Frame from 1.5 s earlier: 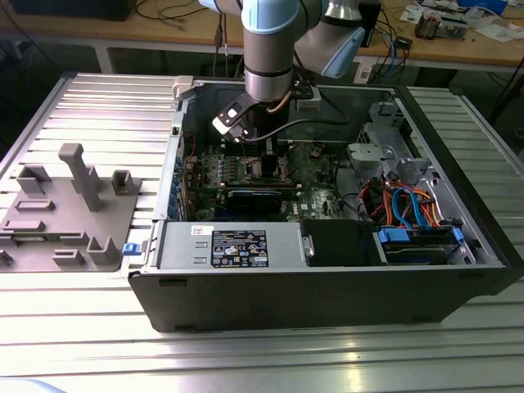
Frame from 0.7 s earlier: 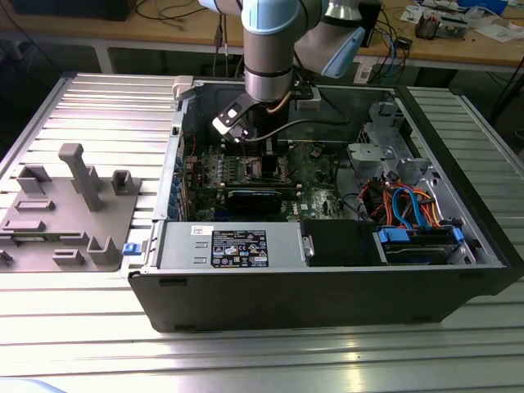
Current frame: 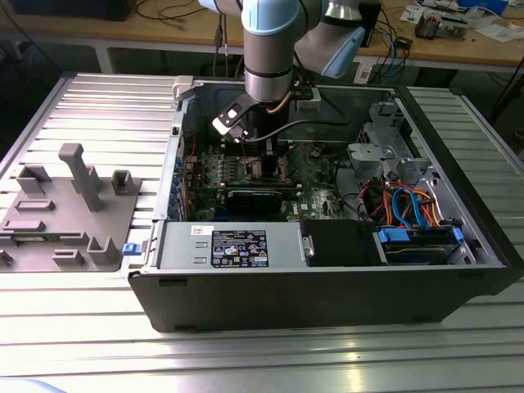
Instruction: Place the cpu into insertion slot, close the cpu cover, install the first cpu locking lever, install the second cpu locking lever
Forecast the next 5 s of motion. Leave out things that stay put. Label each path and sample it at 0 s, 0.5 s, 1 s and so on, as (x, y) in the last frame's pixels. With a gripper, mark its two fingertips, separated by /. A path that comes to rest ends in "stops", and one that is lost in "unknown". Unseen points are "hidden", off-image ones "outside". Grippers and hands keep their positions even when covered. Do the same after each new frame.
gripper: (267, 179)/(266, 164) (267, 180)/(265, 162) (267, 180)/(265, 162) (267, 177)/(266, 159) (267, 174)/(266, 157) (267, 173)/(266, 156) (267, 172)/(266, 157) (267, 170)/(266, 161) (266, 166)/(266, 165) stops

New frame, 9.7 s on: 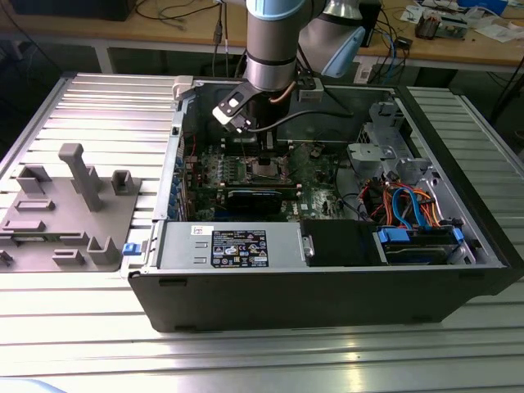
gripper: (264, 164)/(264, 164) (264, 164)/(264, 164) (265, 164)/(265, 164) (265, 164)/(265, 164) (266, 162)/(266, 162) (266, 159)/(266, 159) (266, 157)/(266, 157) (267, 154)/(266, 154) (267, 153)/(267, 153) stops

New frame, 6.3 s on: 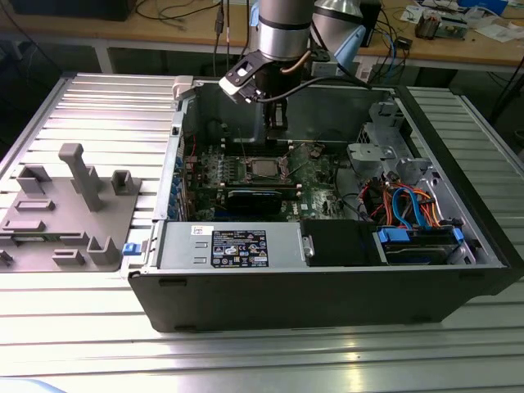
gripper: (271, 147)/(271, 147) (276, 147)/(275, 147) (281, 147)/(281, 147) (285, 147)/(285, 147) (289, 147)/(289, 147) (291, 147)/(291, 147) (293, 147)/(293, 147) (293, 147)/(293, 147) (296, 148)/(296, 148) (302, 149)/(302, 148) (307, 149)/(307, 149)

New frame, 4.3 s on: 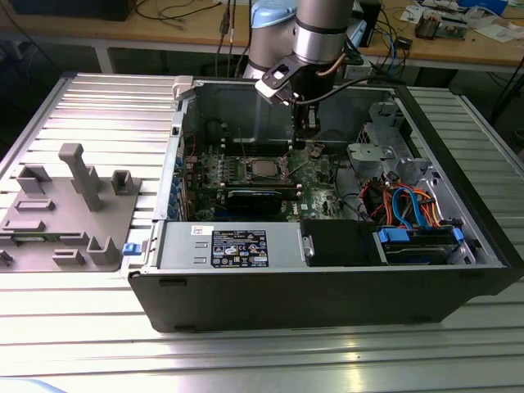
gripper: (300, 148)/(300, 148) (305, 149)/(305, 148) (311, 149)/(311, 149) (317, 150)/(317, 149) (319, 151)/(319, 151) (318, 153)/(318, 153) (314, 153)/(314, 153) stops

